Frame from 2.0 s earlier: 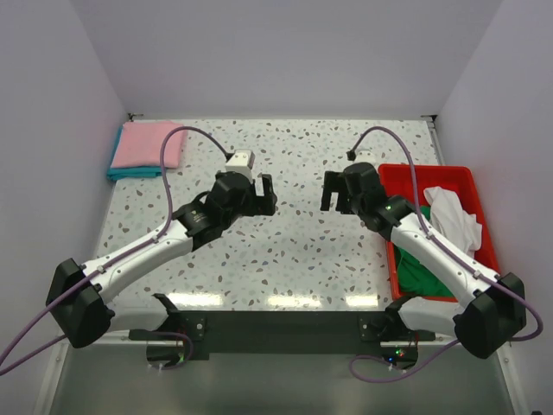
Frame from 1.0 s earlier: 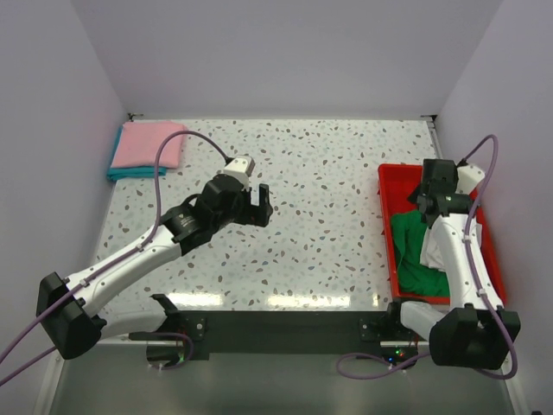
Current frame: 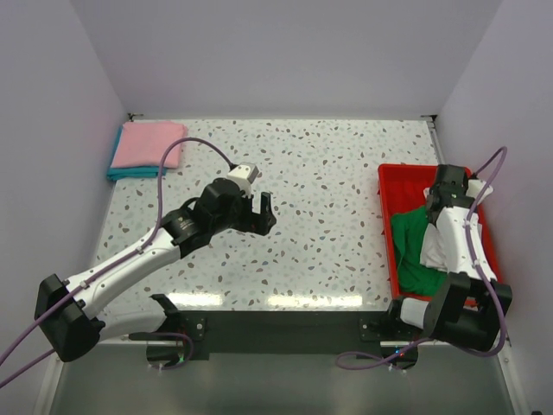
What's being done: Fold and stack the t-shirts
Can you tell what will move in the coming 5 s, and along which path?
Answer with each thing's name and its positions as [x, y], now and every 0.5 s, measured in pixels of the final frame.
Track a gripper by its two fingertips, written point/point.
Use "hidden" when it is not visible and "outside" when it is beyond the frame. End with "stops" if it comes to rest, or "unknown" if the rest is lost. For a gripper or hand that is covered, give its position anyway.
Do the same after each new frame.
white t-shirt: [450, 229] [426, 210] [324, 157] [279, 177] [273, 186] [273, 186] [272, 187] [267, 192] [260, 201] [269, 179] [270, 122]
robot's left gripper: [247, 212]/[275, 220] [242, 207]/[270, 214] [216, 189]/[245, 188] [213, 194]/[241, 189] [211, 224]/[233, 214] [207, 221]/[222, 208] [218, 210]/[219, 209] [184, 170]/[184, 170] [154, 156]/[154, 156] [171, 118]/[171, 118] [153, 27]/[153, 27]
robot's right gripper: [444, 225]/[444, 225] [458, 142]/[458, 142] [308, 79]/[308, 79] [341, 155]/[356, 163] [308, 214]/[324, 217] [305, 217]/[321, 221] [312, 221]/[322, 224] [345, 178]/[345, 178] [376, 160]/[376, 160] [368, 116]/[368, 116] [368, 41]/[368, 41]

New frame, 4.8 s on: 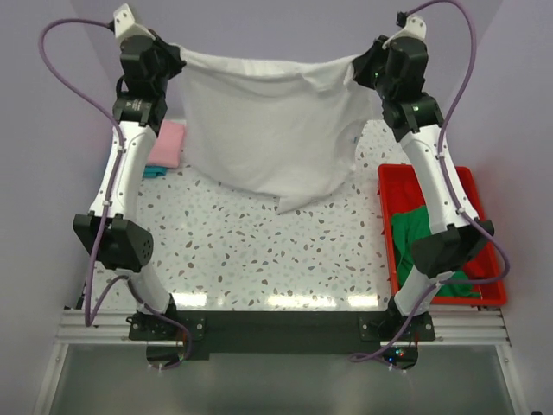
white t-shirt: [272, 127] [266, 112] [269, 178] [271, 194] [271, 195] [271, 195] [271, 195] [269, 196] [268, 189] [267, 182] [267, 179]
robot's left gripper: [175, 48]/[175, 48] [163, 106]/[163, 106] [186, 231]/[190, 227] [171, 238]/[179, 227] [173, 253]/[179, 244] [176, 250]/[178, 247] [177, 250]/[177, 250] [170, 246]/[170, 246] [173, 228]/[173, 228] [176, 205]/[176, 205] [175, 195]/[175, 195]
robot's right gripper: [357, 59]/[357, 59] [358, 114]/[358, 114] [340, 232]/[349, 237] [345, 232]/[357, 238] [338, 256]/[349, 261] [335, 264]/[344, 269] [340, 263]/[340, 263] [339, 263]/[339, 263] [338, 226]/[338, 226] [340, 187]/[340, 187] [336, 181]/[336, 181]

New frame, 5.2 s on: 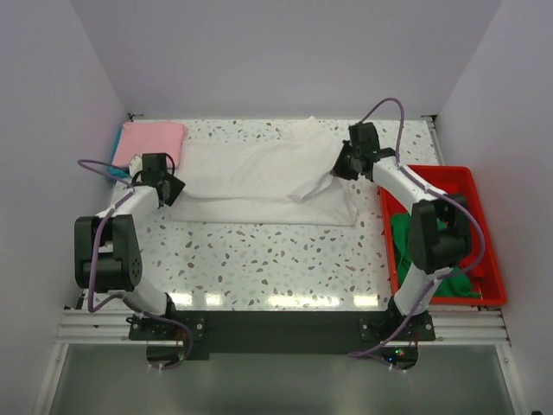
white t-shirt: [267, 179] [267, 179] [267, 179] [267, 179] [267, 179] [267, 179] [267, 179] [267, 179] [267, 192] [269, 214] [271, 221]
robot's left gripper: [175, 195]/[181, 187] [175, 199]/[185, 185] [186, 209]/[191, 203] [186, 214]/[191, 208] [175, 210]/[187, 194] [169, 226]/[180, 209] [171, 228]/[180, 213] [175, 220]/[176, 219] [166, 230]/[166, 230] [153, 257]/[163, 235] [171, 186]/[185, 174]
robot's right gripper: [332, 172]/[333, 173] [319, 179]/[332, 183] [304, 200]/[307, 201] [292, 178]/[296, 178] [288, 160]/[304, 161] [324, 194]/[340, 198] [337, 212]/[356, 219] [347, 218]/[350, 219] [353, 218]/[353, 218] [353, 240]/[372, 249] [327, 171]/[346, 175]

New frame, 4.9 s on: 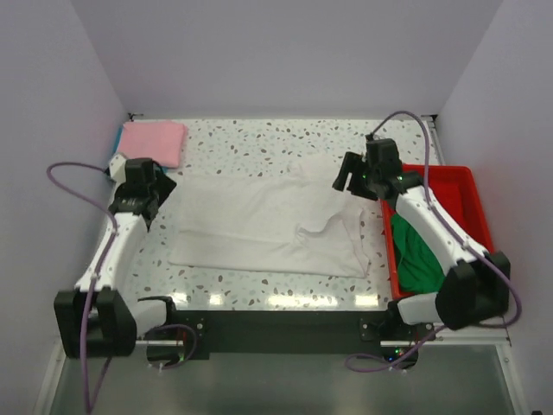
robot's left gripper: [155, 200]/[169, 184] [184, 178]/[195, 172] [186, 171]/[195, 165] [186, 175]/[193, 171] [188, 175]/[190, 174] [189, 172]/[189, 172] [188, 163]/[188, 163] [185, 165]/[185, 165] [178, 183]/[178, 183] [178, 197]/[178, 197] [173, 222]/[185, 209]
robot's right gripper: [335, 186]/[355, 191] [325, 160]/[342, 163] [324, 162]/[340, 165] [326, 162]/[343, 164] [330, 165]/[335, 166] [335, 162]/[335, 162] [336, 151]/[336, 151] [342, 157]/[342, 157] [346, 178]/[346, 178] [348, 197]/[348, 197] [341, 211]/[352, 214]

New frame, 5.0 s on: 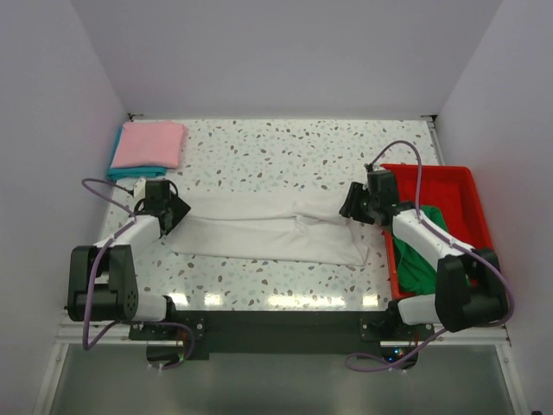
robot's left gripper: [173, 222]/[185, 209] [179, 213]/[192, 200] [184, 210]/[197, 198] [193, 210]/[207, 199] [218, 208]/[233, 200] [244, 194]/[260, 189] [268, 192]/[284, 191] [287, 199]/[303, 201] [285, 205]/[301, 209] [278, 213]/[294, 219] [270, 216]/[286, 222]
robot's right gripper: [341, 211]/[352, 214] [333, 191]/[344, 194] [335, 201]/[344, 203] [336, 205]/[336, 205] [331, 209]/[331, 209] [330, 233]/[330, 233] [330, 238]/[331, 238] [330, 235]/[334, 236] [333, 226]/[339, 227] [329, 223]/[335, 224] [324, 217]/[329, 218]

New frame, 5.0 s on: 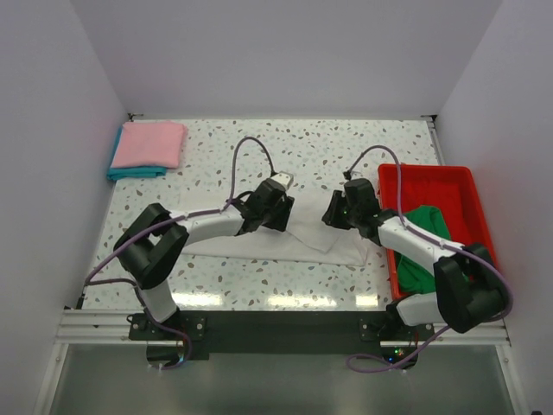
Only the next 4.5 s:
white t-shirt: [271, 227] [271, 227] [271, 227] [271, 227] [275, 226] [271, 223] [267, 221] [267, 221] [268, 219] [282, 215]
robot's left gripper: [270, 216]/[286, 222] [282, 204]/[297, 210] [288, 216]/[298, 220] [269, 191]/[290, 197] [227, 235]/[234, 235] [229, 243]/[234, 242] [269, 239]/[287, 236] [244, 220]/[255, 221] [239, 239]/[246, 240] [272, 239]/[285, 241]
robot's right gripper: [323, 218]/[328, 219] [325, 238]/[330, 239] [328, 237]/[333, 238] [331, 227]/[345, 230] [323, 214]/[338, 218] [308, 196]/[323, 198] [275, 160]/[297, 156] [293, 167]/[316, 167] [298, 176]/[310, 177] [292, 156]/[313, 155]

